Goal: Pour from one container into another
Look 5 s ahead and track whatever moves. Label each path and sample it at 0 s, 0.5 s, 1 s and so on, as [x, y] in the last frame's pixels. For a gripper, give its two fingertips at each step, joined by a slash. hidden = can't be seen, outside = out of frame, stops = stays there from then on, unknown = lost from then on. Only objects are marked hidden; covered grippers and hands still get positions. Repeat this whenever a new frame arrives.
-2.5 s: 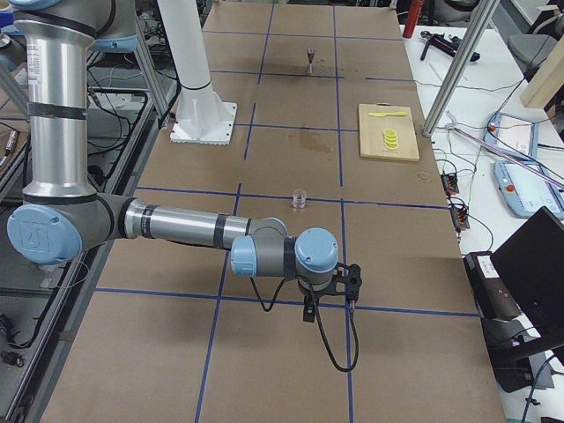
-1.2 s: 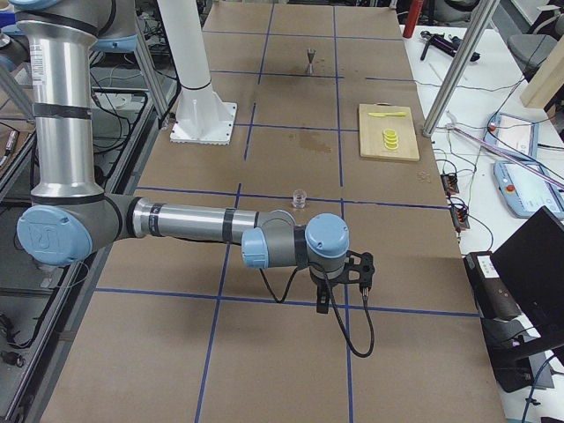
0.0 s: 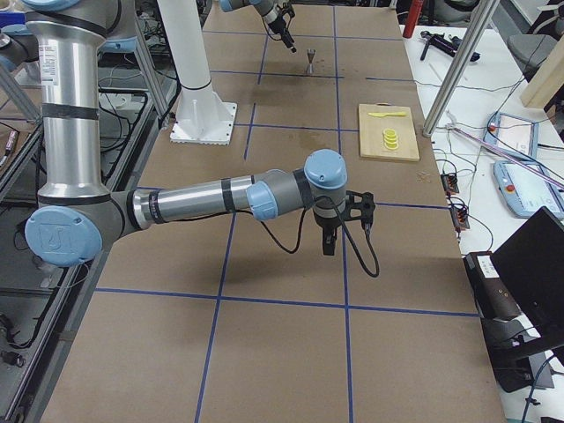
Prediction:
robot's left gripper: [293, 47]/[294, 55] [298, 55]/[300, 64] [304, 64]/[306, 73] [307, 61]/[309, 70] [308, 61]/[310, 70] [309, 61]/[311, 69] [310, 62]/[312, 70] [311, 64]/[313, 70] [312, 64]/[314, 69] [313, 65]/[314, 68] [319, 57]/[319, 59]
robot's right gripper: [333, 222]/[331, 250] [316, 179]/[312, 205] [296, 160]/[290, 183] [283, 160]/[276, 182] [275, 159]/[268, 179] [269, 161]/[262, 180] [264, 163]/[258, 183] [264, 163]/[259, 183] [267, 170]/[262, 189] [271, 179]/[268, 198] [274, 185]/[271, 205]

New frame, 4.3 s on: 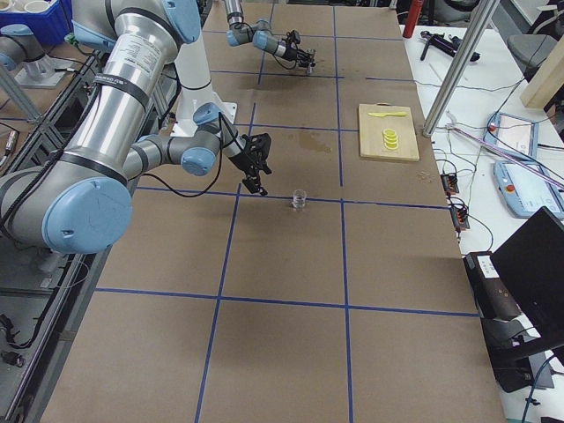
steel jigger: [310, 61] [314, 55] [316, 53] [318, 51] [320, 49] [322, 51] stops
robot's left gripper: [313, 64]/[314, 69] [316, 62]/[316, 64] [322, 51]/[323, 53] [323, 50]/[323, 52] [323, 54]/[323, 57] [325, 60]/[325, 62] stops
robot's right gripper: [270, 175]/[266, 194] [273, 182]/[270, 202] [277, 188]/[275, 209] [284, 186]/[285, 205] [287, 183]/[289, 201] [292, 190]/[295, 207] [300, 191]/[302, 207] [306, 191]/[308, 207] [306, 192]/[308, 208] [303, 195]/[304, 211] [300, 194]/[302, 210]

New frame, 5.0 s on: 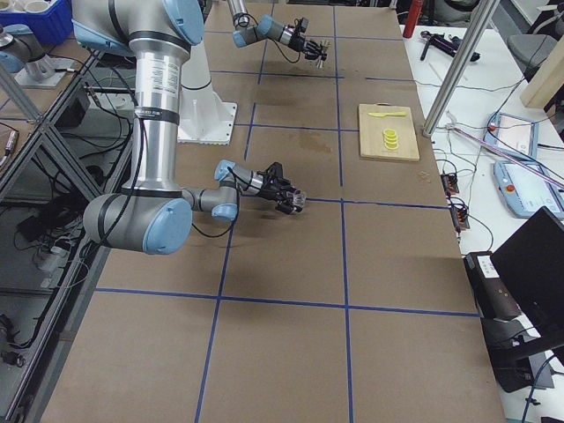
small clear glass cup: [299, 199] [299, 197] [299, 196] [303, 188] [309, 176] [315, 163] [319, 139] [323, 114] [325, 107] [325, 105] [325, 103]
steel jigger: [323, 54] [323, 54] [323, 54] [320, 60] [316, 72] [312, 85] [313, 93] [314, 101] [314, 104] stops
robot's left gripper: [325, 60]/[325, 62] [325, 60]/[325, 62] [325, 60]/[325, 62] [325, 61]/[325, 63] [322, 79]/[321, 82] [315, 93]/[312, 94] [315, 104]/[311, 105] [317, 110]/[313, 112] [317, 114]/[314, 115] stops
robot's right gripper: [300, 194]/[302, 210] [299, 195]/[301, 209] [301, 196]/[302, 205] [302, 179]/[303, 189] [304, 173]/[307, 182] [314, 164]/[319, 171] [319, 141]/[326, 147] [324, 113]/[331, 116] [323, 108]/[331, 109] stops

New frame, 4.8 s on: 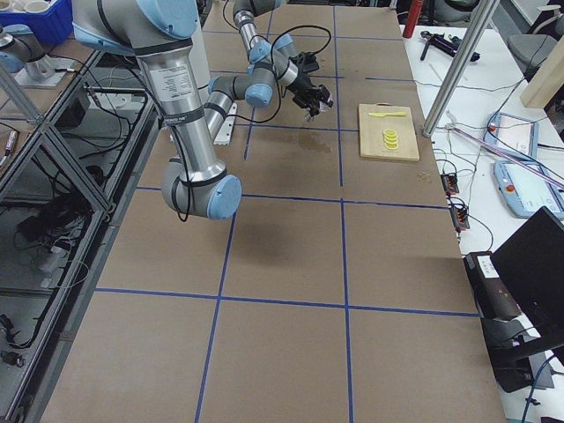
small clear glass cup: [325, 103] [326, 101] [327, 100] [328, 98] [329, 96] [329, 94] [330, 91] stops
robot's right gripper: [323, 108]/[332, 106] [323, 105]/[332, 103] [325, 103]/[334, 100] [327, 102]/[336, 98] [327, 101]/[336, 95] [328, 99]/[337, 92] [331, 98]/[339, 90] [331, 94]/[339, 85] [331, 93]/[338, 84] stops

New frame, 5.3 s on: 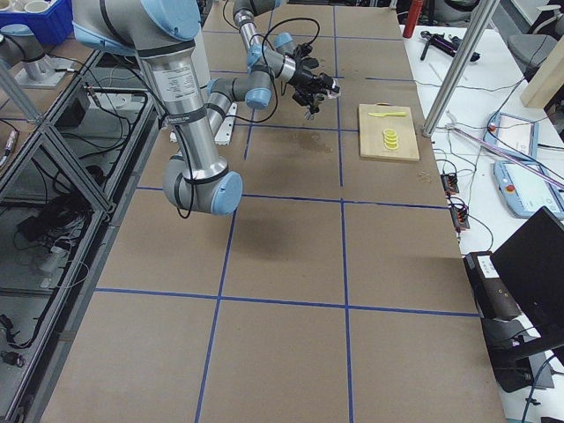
small clear glass cup: [333, 90] [329, 107] [325, 128] [324, 145] [323, 157] [323, 163] [322, 168] [321, 172] [321, 173] stops
steel jigger: [315, 106] [320, 99] [326, 88] [327, 69] [325, 58] [319, 59] [313, 60] [309, 61] stops
robot's left gripper: [317, 115]/[313, 116] [322, 109]/[319, 110] [331, 93]/[328, 96] [335, 75]/[333, 77] [328, 59]/[327, 61] [322, 56]/[322, 58] [315, 61]/[315, 63] [312, 65]/[312, 67] [312, 65]/[311, 68] [311, 64]/[310, 69] [306, 57]/[304, 66]
robot's right gripper: [332, 95]/[339, 92] [328, 110]/[334, 112] [324, 134]/[328, 140] [322, 156]/[325, 164] [326, 155]/[328, 164] [324, 162]/[326, 172] [325, 168]/[324, 179] [324, 170]/[324, 181] [323, 170]/[322, 181] [320, 170]/[319, 181] [318, 171]/[318, 181]

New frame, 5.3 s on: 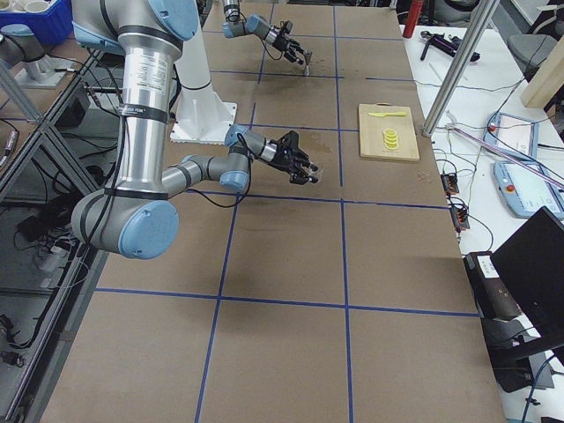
small clear glass cup: [316, 174] [309, 181] [300, 189] [296, 193] [293, 197] stops
robot's left gripper: [303, 59]/[300, 67] [295, 53]/[290, 61] [286, 48]/[281, 54] [285, 46]/[279, 53] [286, 44]/[280, 50] [287, 43]/[281, 48] [287, 43]/[281, 48] [287, 43]/[281, 48] [284, 40]/[278, 44] [283, 35]/[277, 39] [295, 24]/[288, 30]
robot's right gripper: [317, 172]/[317, 183] [312, 179]/[311, 189] [303, 187]/[302, 197] [298, 190]/[298, 200] [296, 190]/[294, 206] [294, 189]/[292, 207] [294, 189]/[292, 207] [292, 192]/[291, 211] [279, 179]/[279, 198] [264, 166]/[266, 186] [260, 167]/[262, 186]

